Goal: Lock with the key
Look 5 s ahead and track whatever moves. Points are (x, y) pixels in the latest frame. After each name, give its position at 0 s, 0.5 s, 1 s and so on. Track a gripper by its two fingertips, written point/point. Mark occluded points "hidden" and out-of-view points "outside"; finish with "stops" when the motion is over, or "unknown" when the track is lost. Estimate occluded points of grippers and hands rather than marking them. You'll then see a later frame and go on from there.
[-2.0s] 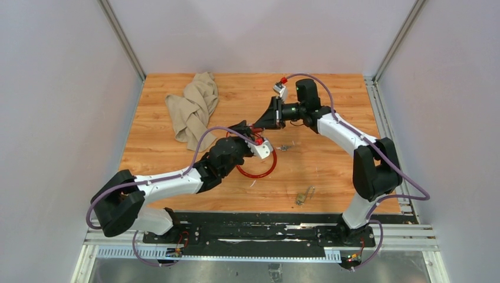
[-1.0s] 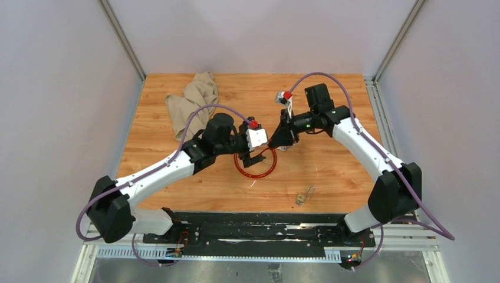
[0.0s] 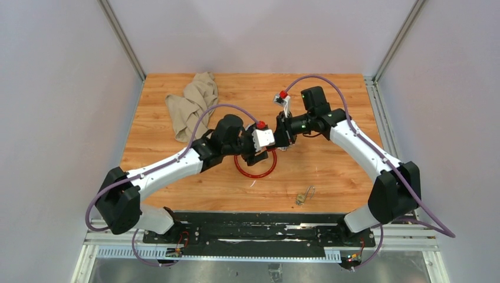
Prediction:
left gripper: (269, 156)/(268, 145) (267, 149)/(266, 141) (266, 145)/(264, 138) (266, 145)/(264, 138) (266, 146)/(264, 139) (266, 148)/(264, 141) (266, 149)/(263, 142) (266, 149)/(263, 142) (266, 154)/(265, 145) stops
right gripper: (272, 144)/(275, 148) (270, 139)/(274, 144) (270, 137)/(273, 142) (271, 139)/(274, 143) (272, 141)/(274, 145) (272, 144)/(275, 148) (269, 143)/(272, 147) (267, 143)/(270, 146) (272, 145)/(274, 149) (277, 145)/(279, 149) (285, 143)/(287, 147)

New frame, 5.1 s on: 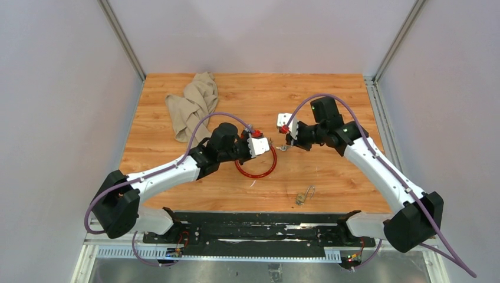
left gripper: (265, 154)/(265, 145) (265, 155)/(267, 146) (272, 155)/(279, 147) (274, 154)/(282, 145) (270, 152)/(275, 143) (266, 151)/(266, 142) (264, 150)/(264, 142) (265, 151)/(264, 142) (265, 151)/(264, 143) (264, 152)/(264, 144) (263, 156)/(264, 147)
right gripper: (286, 142)/(289, 146) (283, 149)/(292, 152) (299, 133)/(305, 137) (301, 132)/(308, 136) (291, 132)/(297, 137) (272, 136)/(276, 141) (265, 138)/(269, 144) (265, 141)/(270, 147) (265, 142)/(271, 149) (267, 142)/(272, 149) (274, 142)/(281, 147)

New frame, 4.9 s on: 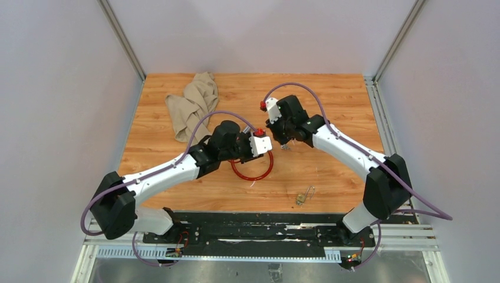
small red cable padlock with key: (252, 153) (253, 154) (255, 156) (257, 154) (257, 151) (256, 145) (257, 142) (257, 140) hidden (288, 125) (266, 152)
left gripper: (263, 156)/(264, 146) (263, 157)/(264, 148) (263, 159)/(264, 150) (266, 154)/(265, 146) (267, 151)/(265, 143) (267, 144)/(264, 136) (267, 141)/(264, 133) (268, 139)/(265, 131) (265, 144)/(262, 137) (262, 148)/(260, 143) (260, 153)/(258, 143)
right gripper: (275, 139)/(281, 145) (272, 148)/(279, 152) (269, 158)/(276, 160) (267, 157)/(275, 161) (268, 149)/(273, 154) (270, 141)/(273, 145) (271, 136)/(274, 141) (272, 133)/(275, 138) (286, 127)/(289, 132) (294, 127)/(298, 132) (279, 144)/(280, 148)

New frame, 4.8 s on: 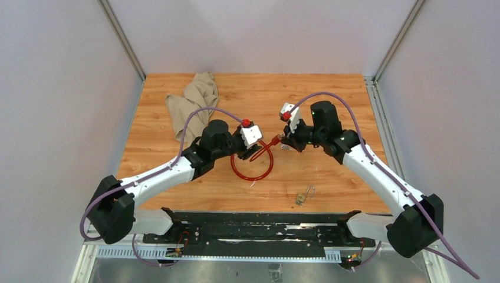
small red cable padlock with key: (268, 147) (263, 162) (263, 163) (266, 163) (267, 161) (265, 164) (259, 152) (260, 149) (261, 155) (261, 160) (262, 161)
left gripper: (259, 149)/(257, 141) (262, 161)/(260, 145) (265, 165)/(267, 145) (269, 170)/(274, 150) (273, 170)/(278, 155) (274, 169)/(275, 156) (275, 154)/(273, 143) (276, 149)/(273, 139) (273, 157)/(271, 147) (270, 164)/(270, 155) (271, 166)/(270, 156)
right gripper: (281, 139)/(283, 142) (274, 155)/(276, 159) (273, 160)/(274, 164) (272, 165)/(274, 170) (273, 166)/(275, 170) (276, 163)/(278, 167) (279, 145)/(281, 151) (280, 141)/(283, 145) (280, 146)/(283, 153) (279, 152)/(282, 161) (274, 159)/(275, 167)

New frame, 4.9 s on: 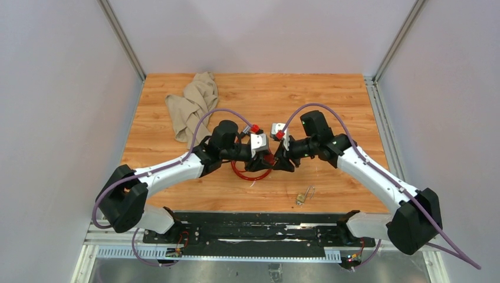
small red cable padlock with key: (262, 161) (261, 161) (260, 160) (256, 159) (260, 163) (263, 166) (261, 167) (258, 164) (255, 160) (246, 154) (220, 155)
left gripper: (271, 166)/(270, 156) (272, 165)/(270, 155) (272, 163)/(270, 154) (265, 162)/(265, 154) (263, 168)/(264, 160) (263, 171)/(266, 163) (262, 172)/(265, 164) (261, 169)/(263, 162) (261, 165)/(262, 157) (254, 159)/(255, 151) (229, 160)/(238, 150)
right gripper: (273, 160)/(274, 168) (278, 151)/(280, 159) (280, 145)/(283, 152) (271, 150)/(272, 160) (259, 147)/(262, 156) (252, 148)/(261, 161) (251, 152)/(261, 163) (252, 151)/(260, 158) (256, 147)/(263, 151) (267, 150)/(276, 155) (283, 155)/(300, 168)

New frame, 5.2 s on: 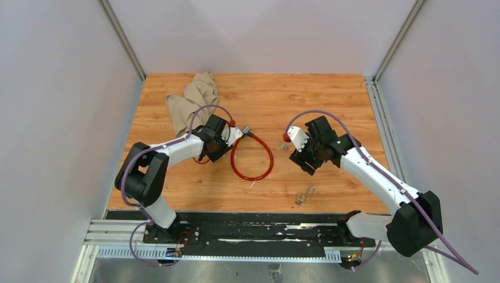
left gripper: (217, 160)/(230, 149) (216, 165)/(234, 149) (297, 187)/(298, 172) (318, 193)/(316, 180) (321, 191)/(317, 181) (320, 192)/(316, 183) (318, 195)/(315, 185) (316, 198)/(314, 188) (313, 197)/(312, 188) stops
right gripper: (290, 157)/(311, 174) (303, 163)/(326, 179) (334, 156)/(342, 157) (331, 156)/(339, 159) (329, 156)/(338, 160) (328, 157)/(337, 160) stops

